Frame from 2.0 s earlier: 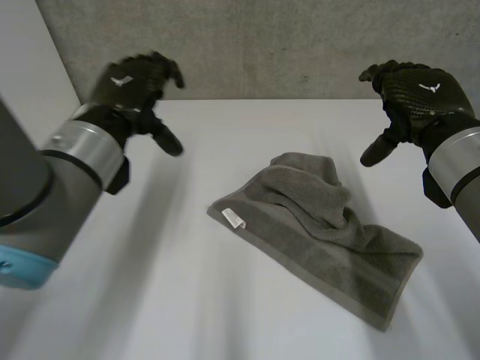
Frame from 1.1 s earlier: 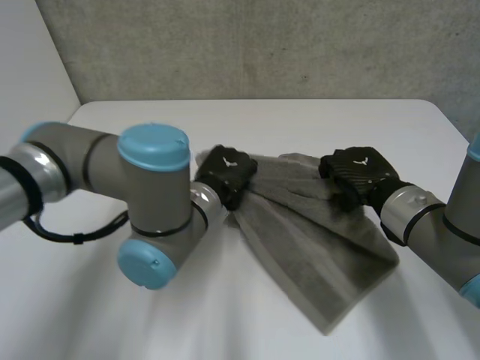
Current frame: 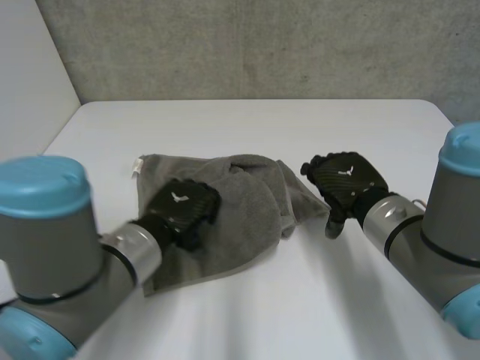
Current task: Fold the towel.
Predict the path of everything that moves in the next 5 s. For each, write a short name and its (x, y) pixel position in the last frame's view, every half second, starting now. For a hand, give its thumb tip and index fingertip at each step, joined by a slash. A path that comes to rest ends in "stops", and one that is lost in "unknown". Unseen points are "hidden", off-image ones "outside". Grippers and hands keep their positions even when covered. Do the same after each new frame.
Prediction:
gray towel: (215, 214) (215, 214) (215, 211) (214, 211) (214, 211) (214, 210) (213, 209) (211, 208) (222, 204) (235, 200) (250, 127)
left hand: (192, 246)/(214, 216) (253, 256)/(268, 227) (237, 235)/(247, 211) (203, 233)/(214, 201) (224, 232)/(229, 184) (269, 248)/(275, 198) (252, 227)/(258, 193) (219, 213)/(225, 186) (203, 197)/(210, 174) (191, 180)/(200, 160) (175, 117)/(184, 98)
right hand: (331, 235)/(304, 172) (323, 252)/(296, 195) (322, 254)/(295, 197) (317, 252)/(293, 199) (320, 239)/(296, 184) (326, 240)/(302, 184) (317, 236)/(293, 187) (292, 221)/(273, 186) (309, 194)/(290, 165) (336, 164)/(315, 139) (361, 106)/(340, 84)

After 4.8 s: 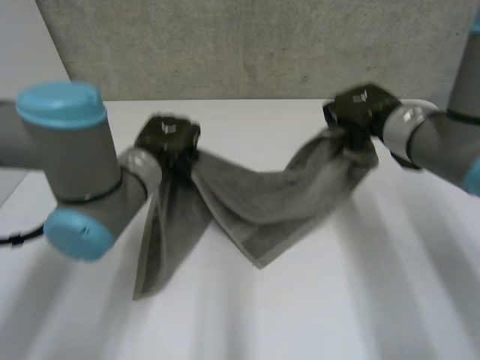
gray towel: (244, 197) (259, 22) (253, 178) (261, 193) (263, 196) (263, 196) (262, 193) (260, 188) (259, 183) (259, 206) (257, 228)
left hand: (185, 170)/(193, 152) (161, 36)/(169, 16) (196, 182)/(207, 158) (221, 205)/(245, 158) (192, 238)/(216, 186) (190, 255)/(212, 210) (190, 246)/(208, 208) (186, 226)/(200, 196) (182, 207)/(192, 184) (167, 171)/(178, 149) (164, 166)/(175, 143)
right hand: (353, 146)/(331, 123) (374, 46)/(355, 26) (350, 140)/(331, 118) (369, 145)/(351, 96) (306, 243)/(283, 185) (284, 268)/(264, 224) (283, 256)/(267, 222) (286, 237)/(271, 209) (288, 219)/(275, 197) (342, 161)/(326, 144) (340, 186)/(316, 148)

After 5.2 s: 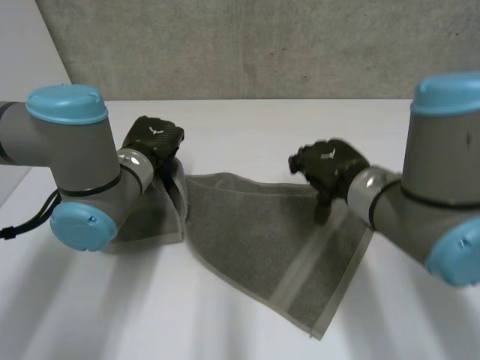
gray towel: (257, 235) (258, 237) (258, 237) (258, 237) (258, 237) (258, 237) (258, 237) (258, 237) (259, 237) (258, 230) (258, 205)
left hand: (167, 173)/(177, 149) (167, 201)/(176, 169) (168, 204)/(178, 172) (168, 206)/(179, 175) (169, 207)/(179, 177) (169, 208)/(180, 178) (169, 208)/(180, 180) (169, 209)/(180, 181) (170, 209)/(180, 181) (170, 207)/(180, 179) (169, 182)/(179, 160)
right hand: (321, 221)/(293, 168) (324, 349)/(276, 286) (327, 347)/(279, 292) (324, 341)/(281, 295) (319, 335)/(282, 299) (314, 332)/(281, 304) (309, 330)/(281, 309) (305, 328)/(279, 310) (306, 328)/(281, 311) (312, 302)/(288, 285) (371, 205)/(352, 185)

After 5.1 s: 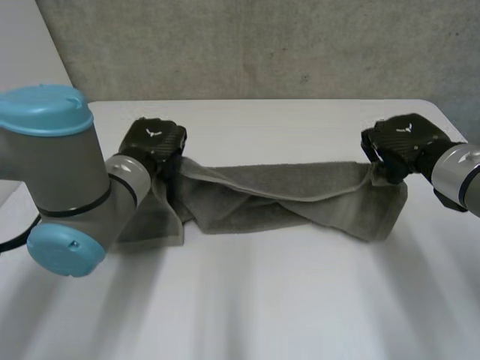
gray towel: (259, 198) (259, 157) (244, 119) (236, 162) (239, 169) (249, 176) (251, 175) (252, 174) (252, 173) (251, 171) (245, 156)
left hand: (169, 175)/(179, 154) (185, 96)/(193, 76) (163, 125)/(173, 106) (168, 188)/(179, 170) (165, 204)/(177, 186) (160, 200)/(171, 178) (157, 200)/(168, 173) (157, 185)/(168, 162) (156, 178)/(167, 157) (156, 177)/(167, 156) (151, 165)/(163, 147)
right hand: (390, 178)/(372, 158) (376, 89)/(359, 65) (359, 115)/(343, 94) (363, 182)/(343, 159) (392, 193)/(374, 173) (411, 190)/(396, 167) (381, 226)/(360, 180) (370, 239)/(348, 201) (366, 241)/(345, 207) (366, 233)/(349, 211) (380, 180)/(366, 158)

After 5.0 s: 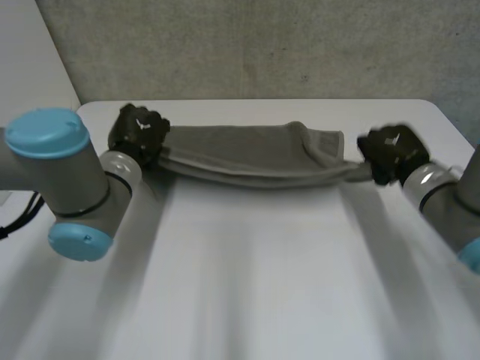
gray towel: (245, 156) (271, 140) (264, 144) (256, 148) (252, 151) (253, 155) (246, 162) (241, 170) (252, 174) (262, 178) (269, 180)
left hand: (151, 165)/(163, 147) (125, 103)/(139, 79) (132, 136)/(146, 114) (139, 168)/(152, 149) (140, 186)/(152, 170) (135, 185)/(145, 168) (124, 179)/(138, 155) (115, 175)/(133, 144) (124, 191)/(142, 162) (132, 207)/(150, 179) (138, 218)/(155, 192)
right hand: (380, 180)/(366, 158) (427, 65)/(409, 38) (408, 101)/(392, 77) (389, 136)/(375, 116) (380, 163)/(367, 145) (388, 177)/(374, 158) (399, 177)/(383, 158) (408, 177)/(391, 157) (410, 186)/(392, 166) (413, 195)/(394, 175) (415, 201)/(395, 180)

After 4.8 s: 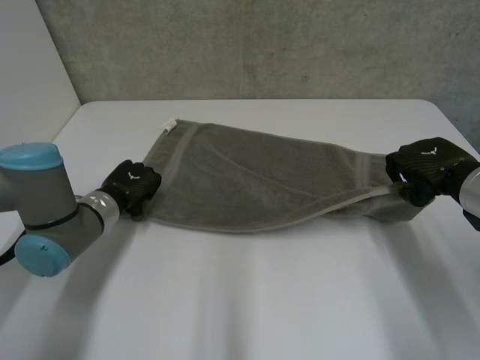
left hand: (137, 217)/(155, 190) (139, 221)/(156, 195) (138, 218)/(155, 195) (138, 213)/(154, 194) (139, 213)/(154, 195) (136, 207)/(151, 189) (107, 197)/(122, 179) (112, 164)/(125, 148) (137, 148)/(148, 132) (154, 149)/(167, 117) (148, 151)/(162, 103)
right hand: (415, 201)/(395, 180) (415, 202)/(395, 180) (414, 203)/(394, 181) (414, 204)/(393, 182) (413, 205)/(392, 183) (414, 203)/(393, 182) (425, 194)/(405, 171) (425, 176)/(405, 155) (406, 160)/(391, 140) (390, 169)/(376, 133) (395, 174)/(377, 121)

